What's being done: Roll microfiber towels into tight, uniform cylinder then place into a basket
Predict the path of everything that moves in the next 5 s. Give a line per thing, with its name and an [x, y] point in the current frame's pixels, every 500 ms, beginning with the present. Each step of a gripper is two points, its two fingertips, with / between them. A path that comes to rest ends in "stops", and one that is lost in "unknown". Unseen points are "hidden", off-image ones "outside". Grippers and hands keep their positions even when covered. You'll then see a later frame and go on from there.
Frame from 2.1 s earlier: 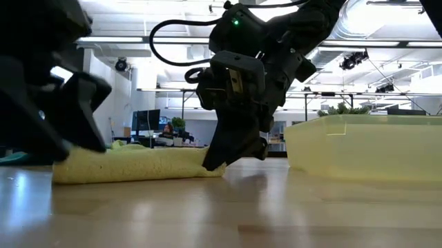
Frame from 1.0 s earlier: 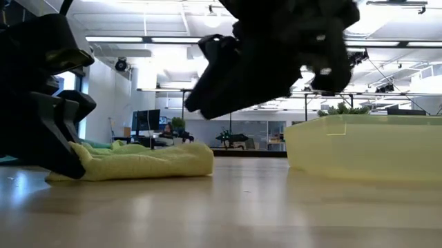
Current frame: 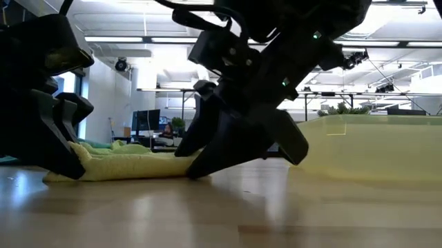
yellow microfiber towel: [128, 165] [124, 166] [126, 161] [129, 155] [129, 159] [129, 167] [130, 161] [130, 162] [126, 156] stops
robot's left gripper: [73, 168]/[71, 169] [64, 166]/[61, 166] [50, 149]/[44, 148] [35, 98]/[7, 81] [114, 91]/[104, 83] [86, 150]/[76, 148] [72, 171]/[61, 171] [73, 171]/[62, 171] [74, 171]/[63, 171] [76, 170]/[66, 169] [77, 169]/[66, 169]
robot's right gripper: [186, 176]/[177, 158] [189, 177]/[189, 176] [200, 182]/[200, 183] [202, 165]/[202, 165] [199, 175]/[199, 175] [197, 175]/[197, 175] [201, 114]/[196, 129] [176, 148]/[171, 136] [182, 136]/[178, 125] [188, 145]/[185, 135] [185, 147]/[177, 130]

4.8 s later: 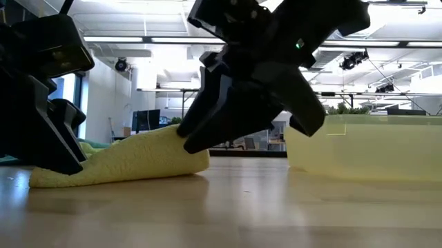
yellow microfiber towel: [126, 158] [126, 158] [124, 164] [122, 169] [129, 166] [145, 162] [151, 164] [156, 164] [157, 158] [153, 160] [150, 162]
robot's left gripper: [76, 169]/[66, 169] [77, 169]/[67, 169] [78, 168]/[68, 168] [76, 167]/[66, 167] [63, 139]/[45, 133] [84, 58]/[62, 46] [109, 122]/[90, 118] [104, 145]/[90, 149] [87, 161]/[82, 161] [71, 172]/[71, 169] [70, 173]/[70, 169]
robot's right gripper: [184, 145]/[178, 131] [181, 143]/[171, 123] [183, 177]/[175, 155] [190, 181]/[187, 175] [198, 194]/[198, 194] [212, 175]/[212, 175] [210, 176]/[210, 176] [209, 175]/[209, 176] [213, 130]/[211, 144] [223, 114]/[209, 105] [211, 150]/[202, 135]

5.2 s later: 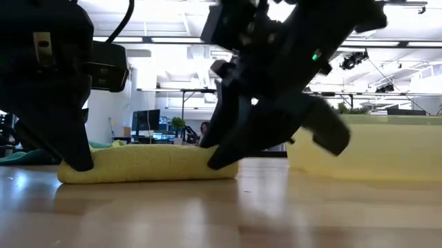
yellow microfiber towel: [148, 163] [145, 165] [144, 160] [164, 161] [166, 162] [167, 162] [168, 163] [165, 160] [161, 158] [157, 155] [167, 158]
robot's left gripper: [70, 173]/[70, 169] [80, 159]/[77, 155] [43, 129]/[14, 110] [116, 69]/[93, 58] [127, 130]/[111, 132] [116, 168]/[104, 173] [112, 173]/[104, 173] [113, 171]/[106, 171] [105, 154]/[94, 147] [97, 92]/[76, 66] [139, 104]/[129, 94]
robot's right gripper: [208, 163]/[201, 149] [209, 180]/[205, 174] [219, 185]/[219, 185] [225, 169]/[225, 169] [224, 169]/[224, 169] [230, 149]/[222, 159] [236, 140]/[221, 132] [223, 177]/[212, 161] [214, 181]/[208, 172] [215, 182]/[215, 182] [231, 169]/[231, 170]

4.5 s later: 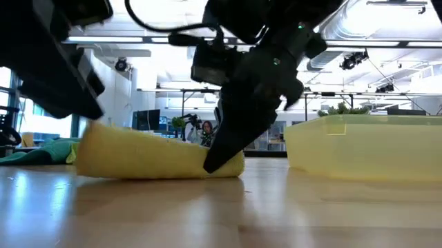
yellow microfiber towel: [157, 155] [167, 158] [176, 161] [179, 162] [173, 164] [171, 165] [173, 163] [174, 160] [179, 161] stops
robot's left gripper: [97, 92]/[76, 66] [139, 104]/[129, 94] [135, 161]/[127, 162] [124, 171]/[117, 171] [124, 172]/[117, 172] [125, 162]/[118, 161] [107, 123]/[93, 112] [141, 95]/[133, 85] [146, 162]/[141, 166] stops
robot's right gripper: [215, 182]/[215, 182] [231, 169]/[231, 170] [228, 167]/[229, 170] [263, 135]/[249, 143] [222, 165]/[211, 151] [218, 181]/[212, 169] [217, 182]/[217, 182] [219, 186]/[219, 186] [219, 180]/[218, 181] [199, 121]/[190, 119] [183, 173]/[180, 162]

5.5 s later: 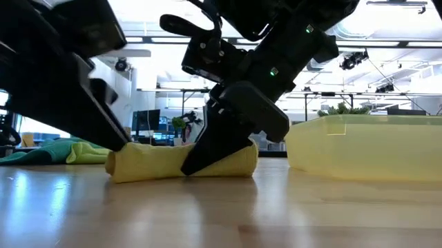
yellow microfiber towel: [182, 161] [240, 120] [332, 93] [366, 108] [360, 152] stops
lime green microfiber towel: [120, 153] [120, 153] [120, 153] [120, 153] [120, 153] [120, 153] [121, 153] [124, 154] [127, 154] [123, 162] [121, 168]
robot's left gripper: [129, 132]/[120, 128] [77, 98]/[53, 81] [95, 101]/[78, 86] [100, 102]/[86, 88] [121, 105]/[113, 94] [134, 109]/[129, 99] [166, 103]/[167, 97] [146, 121]/[154, 122] [142, 153]/[149, 155] [147, 155]/[149, 156] [119, 136]/[97, 134]
robot's right gripper: [192, 179]/[192, 178] [238, 123]/[238, 123] [350, 70]/[349, 70] [355, 134]/[355, 134] [343, 154]/[343, 154] [346, 157]/[341, 152] [327, 87]/[322, 91] outside/[301, 20] outside/[304, 18] stops

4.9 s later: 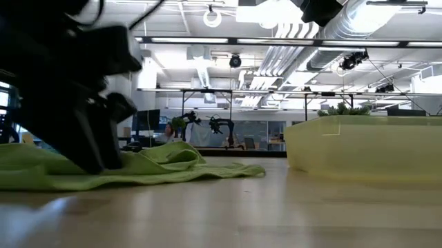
lime green microfiber towel: [120, 167] [123, 168] [125, 169] [130, 170] [142, 169] [153, 169] [159, 169] [157, 169] [154, 165] [137, 160] [114, 163]
robot's left gripper: [118, 153]/[101, 153] [32, 91]/outside outside [115, 161]/[86, 159] [140, 91]/[125, 81] [136, 110]/[125, 109] [161, 137]/[160, 139] [168, 153]/[168, 155] [164, 139]/[164, 139] [95, 112]/[95, 112] outside
robot's right gripper: outside/[305, 18] outside/[294, 9] outside outside/[264, 27] [218, 80]/[225, 98] [216, 170]/[228, 174] [222, 174]/[229, 175] [221, 174]/[229, 175] [224, 177]/[231, 176] [230, 180]/[237, 178] [236, 177]/[242, 174]

